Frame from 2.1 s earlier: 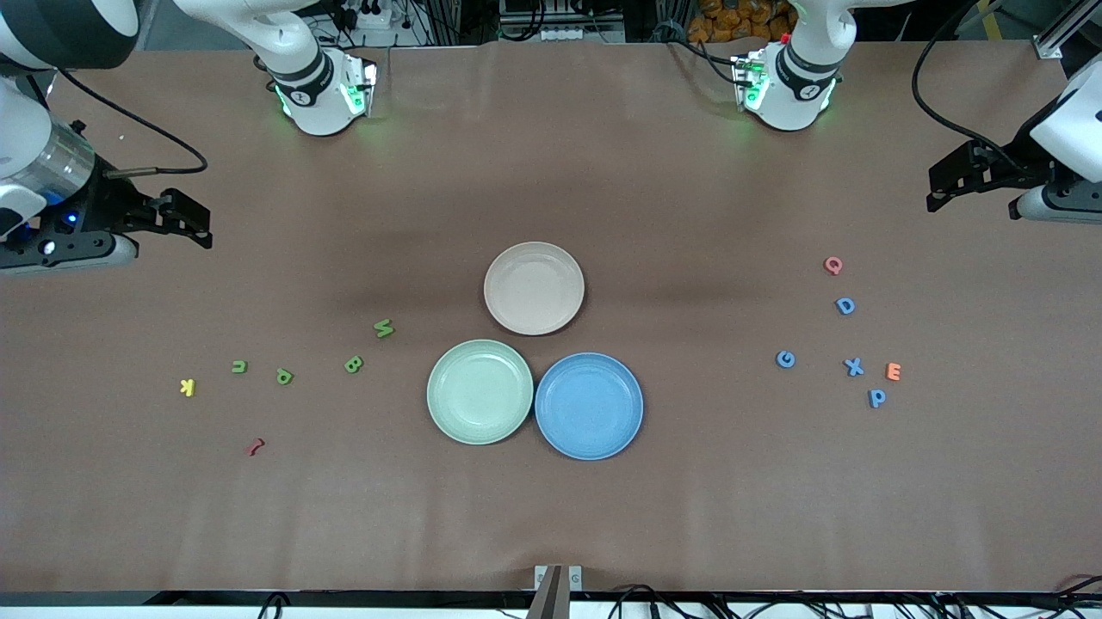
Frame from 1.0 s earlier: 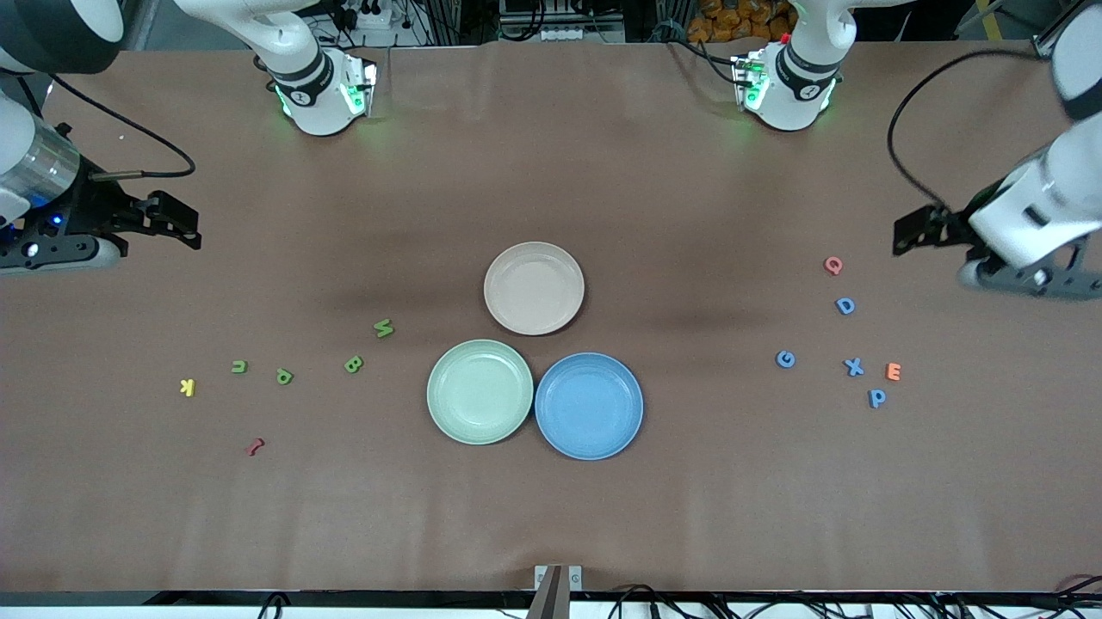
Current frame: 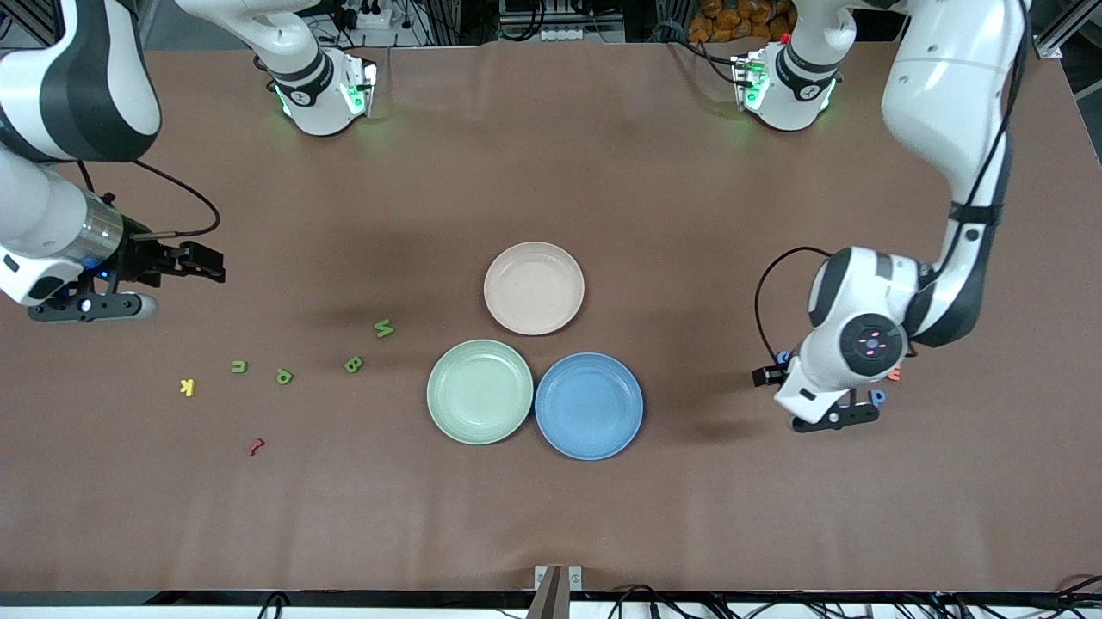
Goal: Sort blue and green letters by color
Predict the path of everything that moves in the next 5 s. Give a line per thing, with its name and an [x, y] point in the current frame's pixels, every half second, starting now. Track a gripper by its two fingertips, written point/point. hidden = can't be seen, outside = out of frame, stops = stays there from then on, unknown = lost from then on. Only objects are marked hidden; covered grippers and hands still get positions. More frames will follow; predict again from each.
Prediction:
blue letter G: [785, 359] hidden hidden hidden [785, 359] [785, 359] hidden hidden [612, 365] [588, 375] [591, 380]
robot's left gripper: [767, 379]/[817, 370] [760, 384]/[809, 384] [765, 364]/[811, 363] [758, 354]/[802, 355] [763, 359]/[805, 360] [777, 365]/[794, 366] [776, 374]/[794, 375] [698, 380]/[717, 380] [604, 364]/[622, 361] [583, 381]/[600, 378] [575, 388]/[613, 383]
robot's right gripper: [163, 281]/[222, 276] [176, 295]/[233, 290] [194, 312]/[248, 307] [214, 333]/[265, 328] [231, 351]/[280, 347] [242, 365]/[290, 360] [245, 367]/[292, 362] [254, 372]/[299, 367] [263, 372]/[303, 368] stops

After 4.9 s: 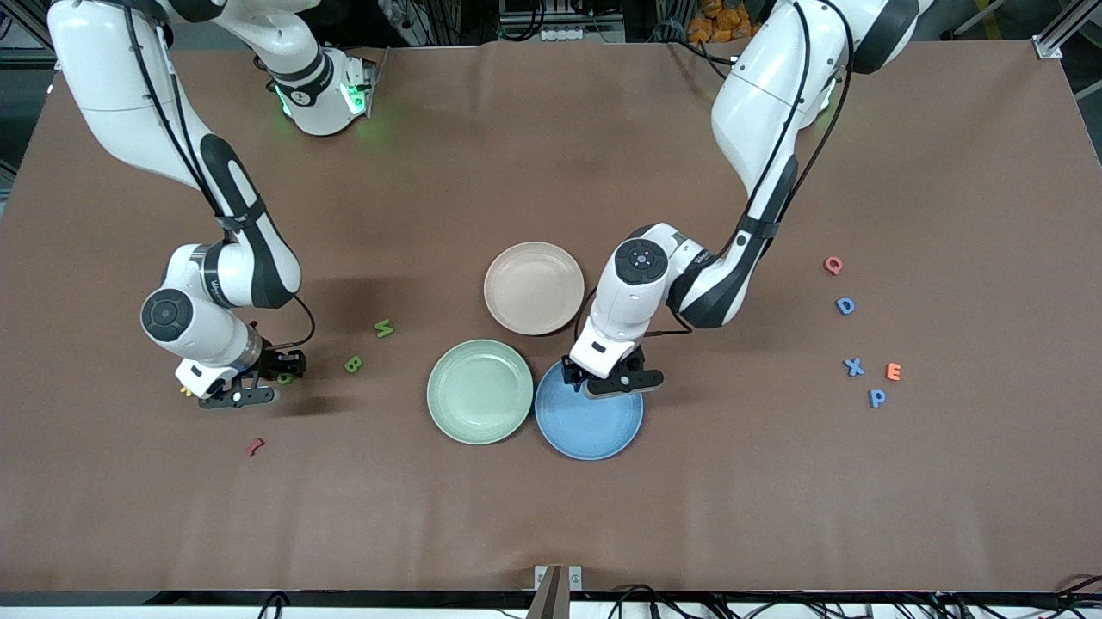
blue letter D: [845, 306] [845, 306] hidden [845, 306] [845, 306] [845, 306] [845, 306] [845, 306] [845, 306] [845, 308] [826, 320]
green letter P: [284, 375] [284, 375] [288, 377] [303, 379] [350, 379] [410, 371] [460, 359] [473, 365] [472, 370] stops
robot's left gripper: [576, 388]/[608, 383] [625, 383]/[672, 382] [742, 360]/[792, 362] [834, 340]/[882, 336] [887, 331]/[930, 316] [842, 329]/[880, 311] [829, 325]/[865, 307] [820, 315]/[855, 298] [823, 314]/[853, 298] [834, 312]/[846, 306] [814, 323]/[826, 317]
robot's right gripper: [270, 376]/[300, 372] [278, 378]/[295, 376] [282, 377]/[296, 376] [292, 381]/[306, 380] [347, 381]/[362, 381] [402, 368]/[417, 371] [456, 350]/[471, 354] [469, 358]/[483, 362] [469, 364]/[484, 368] [456, 363]/[490, 373] [456, 365]/[491, 375]

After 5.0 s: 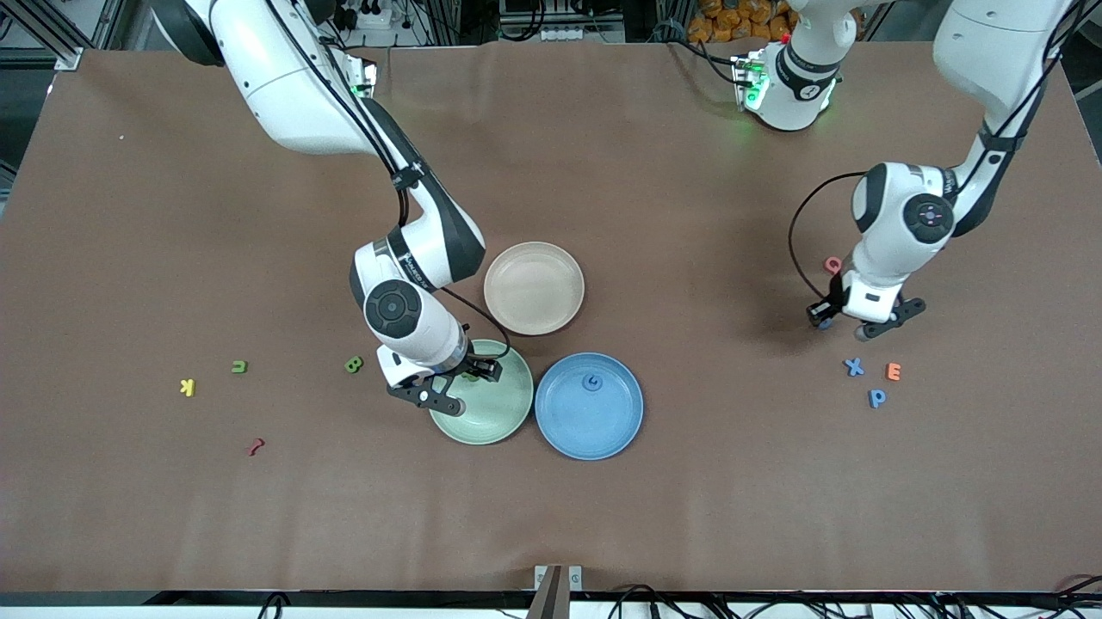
blue letter D: [826, 320] [747, 342] [653, 354] [610, 367] [605, 378] stops
robot's left gripper: [814, 323]/[826, 317] [739, 346]/[751, 339] [638, 356]/[648, 347] [608, 370]/[619, 360] [598, 379]/[612, 367] [600, 390]/[634, 365] [690, 396]/[732, 378] [790, 372]/[835, 360] [846, 361]/[890, 353] [835, 369]/[876, 359] [832, 368]/[872, 358]
robot's right gripper: [456, 365]/[491, 375] [429, 361]/[466, 370] [384, 352]/[424, 355] [347, 353]/[387, 352] [336, 365]/[375, 363] [329, 366]/[366, 364] [332, 366]/[368, 364] [338, 367]/[371, 365] [347, 369]/[364, 367] [349, 369]/[366, 368] [363, 371]/[381, 371]

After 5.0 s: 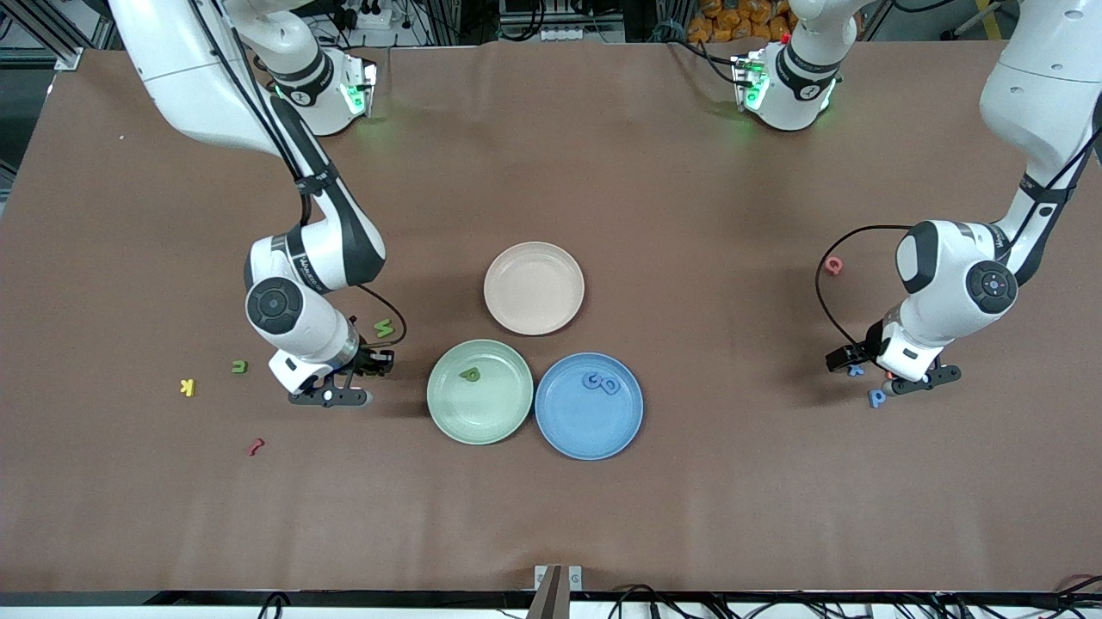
blue letter X: [854, 366] [854, 366] [854, 373] [835, 389] [723, 393] [622, 389] [580, 380] [570, 377] stops
green letter B: [374, 368] [418, 370] [467, 373] [486, 377] stops
robot's left gripper: [832, 368]/[872, 358] [832, 371]/[865, 363] [844, 374]/[859, 371] [822, 390]/[837, 386] [708, 392]/[722, 386] [613, 394]/[626, 386] [569, 375]/[582, 368] [565, 383]/[598, 367] [633, 414]/[675, 396] [745, 408]/[793, 401] [842, 389]/[891, 400]
robot's right gripper: [363, 371]/[381, 371] [406, 368]/[424, 370] [448, 367]/[465, 372] [465, 369]/[482, 374] [458, 367]/[487, 377] [456, 370]/[485, 379] [437, 357]/[468, 365] [400, 334]/[434, 346] [390, 309]/[421, 324] [376, 296]/[406, 312] [368, 301]/[394, 318]

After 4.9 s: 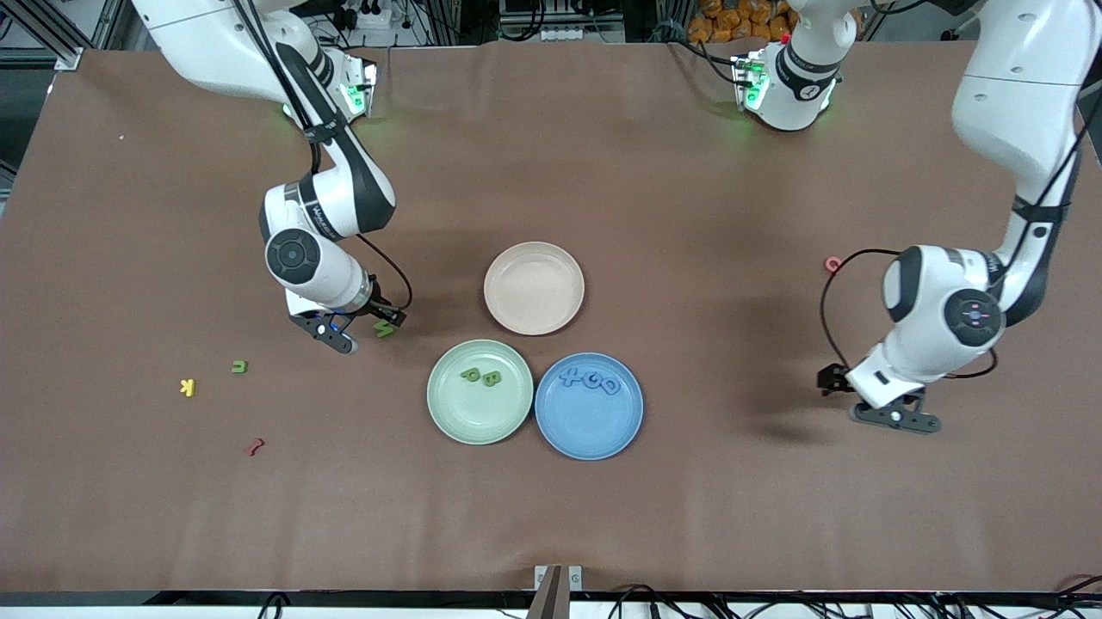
blue letter P: hidden [876, 397] [876, 397] [876, 397] [876, 397] [875, 403] [818, 413] [713, 411] [635, 394] [616, 414] [613, 422]
green zigzag letter: [384, 328] [384, 328] [384, 328] [384, 328] [384, 328] [384, 328] [385, 329] [391, 335] [402, 344] [420, 355] [439, 366]
robot's left gripper: [827, 393]/[876, 402] [847, 385]/[895, 396] [848, 386]/[895, 396] [859, 388]/[906, 400] [860, 391]/[896, 400] [874, 398]/[888, 402] [820, 415]/[834, 416] [695, 409]/[709, 406] [621, 389]/[634, 385] [609, 396]/[633, 388] [627, 412]/[671, 400]
robot's right gripper: [369, 300]/[397, 317] [370, 309]/[393, 327] [373, 311]/[396, 333] [369, 315]/[391, 336] [368, 319]/[388, 339] [375, 327]/[385, 337] [374, 327]/[385, 337] [374, 330]/[386, 342] [389, 337]/[400, 349] [409, 349]/[420, 361] [426, 359]/[437, 372]

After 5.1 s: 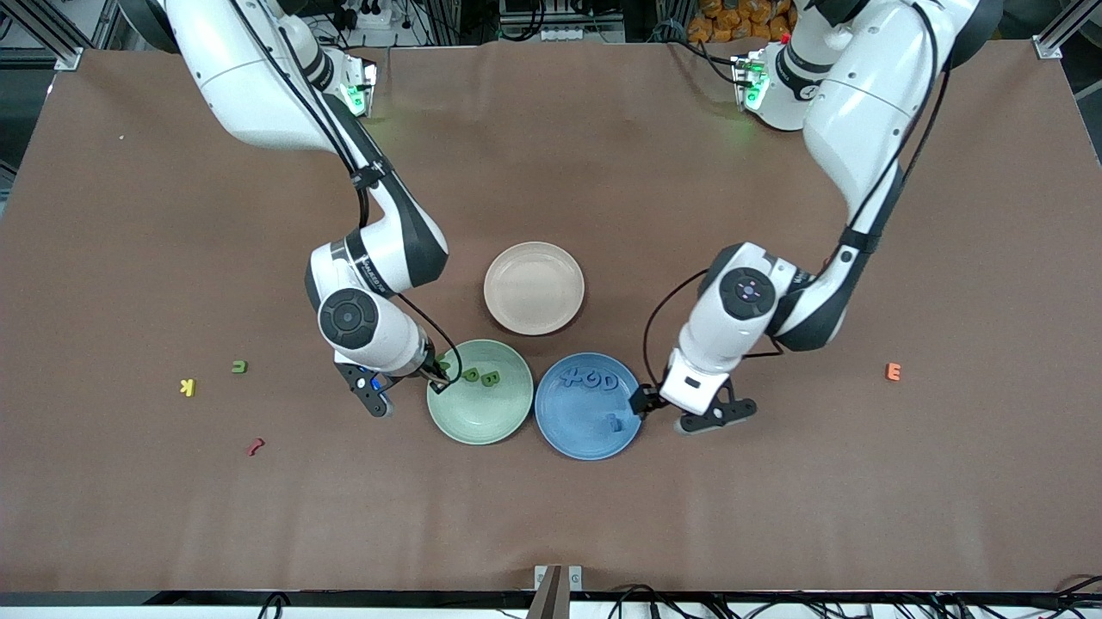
robot's left gripper: [642, 416]/[686, 404] [717, 406]/[766, 402] [794, 378]/[850, 381] [825, 360]/[885, 366] [803, 302]/[862, 310] [844, 278]/[906, 275] [840, 253]/[904, 248] [923, 233]/[994, 228] [930, 232]/[1002, 230] [942, 231]/[1016, 231] [938, 235]/[1011, 235]
robot's right gripper: [430, 361]/[441, 374] [445, 363]/[455, 376] [441, 359]/[458, 380] [440, 359]/[457, 381] [437, 360]/[454, 382] [417, 354]/[437, 375] [386, 354]/[410, 373] [360, 355]/[386, 371] [332, 356]/[359, 370] [301, 357]/[330, 368] [278, 355]/[308, 362]

